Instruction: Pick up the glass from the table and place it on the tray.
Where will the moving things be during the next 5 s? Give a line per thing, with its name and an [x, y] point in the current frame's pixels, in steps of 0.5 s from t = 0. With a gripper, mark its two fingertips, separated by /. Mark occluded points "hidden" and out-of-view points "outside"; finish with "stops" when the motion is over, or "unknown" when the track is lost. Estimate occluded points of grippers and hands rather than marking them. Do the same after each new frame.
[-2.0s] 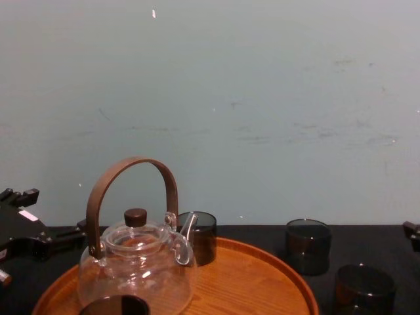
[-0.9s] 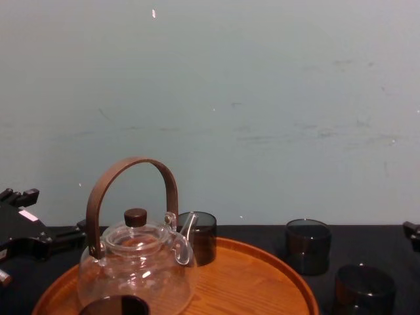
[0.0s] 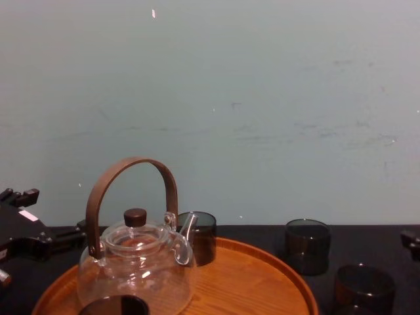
dark tinted glass: [364, 300] [364, 300] [364, 300] [364, 300] [364, 300] [363, 300] [357, 300] [357, 299] [356, 299] [358, 291] [363, 273]
right gripper: [404, 238]/[419, 221] [398, 259]/[419, 238] [400, 289]/[419, 264] [388, 310]/[419, 281] [375, 314]/[416, 285] [356, 314]/[401, 288] [344, 313]/[388, 288] [336, 306]/[378, 280] [332, 302]/[372, 275] [334, 294]/[373, 268] [339, 274]/[378, 250]

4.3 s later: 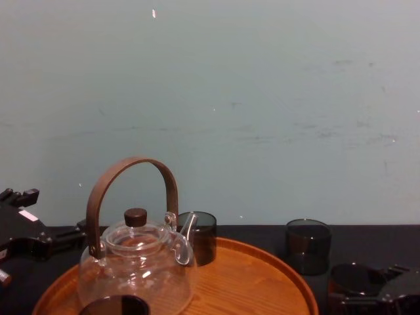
dark tinted glass: [356, 299] [361, 281] [365, 262] [360, 246] [316, 238] [273, 241] [250, 241] [241, 250] [241, 261] [243, 268] [243, 274]
right gripper: [331, 302]/[371, 276] [337, 282]/[376, 257] [343, 262]/[381, 239] [338, 245]/[375, 221] [293, 237]/[330, 211] [251, 242]/[287, 214] [228, 243]/[265, 216] [219, 254]/[256, 226] [219, 265]/[256, 237] [221, 272]/[257, 244] [221, 275]/[259, 246]

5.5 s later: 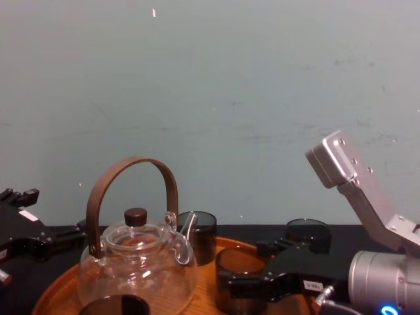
right gripper: [220, 279]/[259, 248] [221, 279]/[260, 248] [241, 282]/[277, 250] [279, 283]/[314, 252] [317, 269]/[353, 245] [321, 258]/[358, 237] [321, 248]/[358, 230] [311, 242]/[348, 225] [306, 239]/[344, 223] [298, 238]/[337, 223] [292, 237]/[331, 223]

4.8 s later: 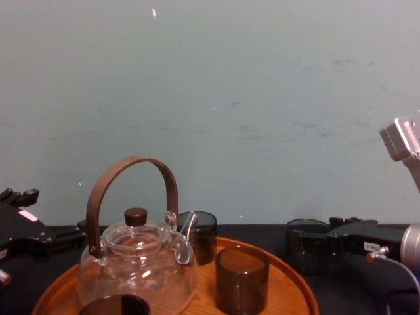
dark tinted glass: [308, 247] [307, 247] [306, 246] [304, 247] [304, 247] [306, 242] [323, 229] [352, 252] [345, 285] [316, 294] [284, 298]
right gripper: [293, 237]/[332, 223] [291, 238]/[329, 224] [288, 237]/[326, 223] [289, 237]/[324, 224] [289, 237]/[324, 224] [292, 231]/[327, 219] [312, 220]/[347, 205] [342, 243]/[373, 222] [337, 282]/[364, 250] [307, 294]/[335, 258] [274, 298]/[303, 261]

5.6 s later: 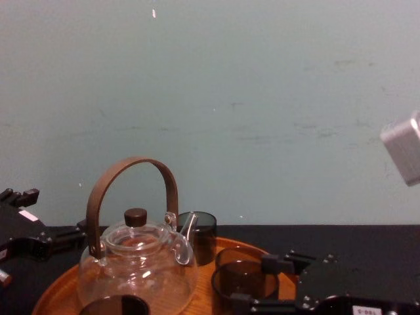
dark tinted glass: [245, 301] [231, 308] [217, 312] [214, 313] [214, 314] stops
right gripper: [234, 303]/[264, 264] [219, 311]/[249, 270] [205, 314]/[236, 277] [203, 314]/[234, 280] [203, 314]/[233, 284] [204, 314]/[235, 285] [203, 314]/[238, 283] [213, 314]/[246, 284] [236, 314]/[268, 285] [276, 282]/[311, 255] [316, 248]/[353, 226]

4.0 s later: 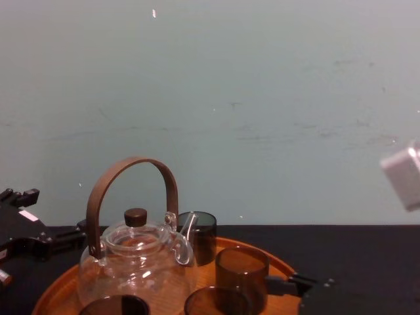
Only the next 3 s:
right gripper: [236, 314]/[268, 285] [276, 282]/[311, 255] [316, 248]/[353, 226] [344, 222]/[385, 205] [351, 214]/[397, 201] stops

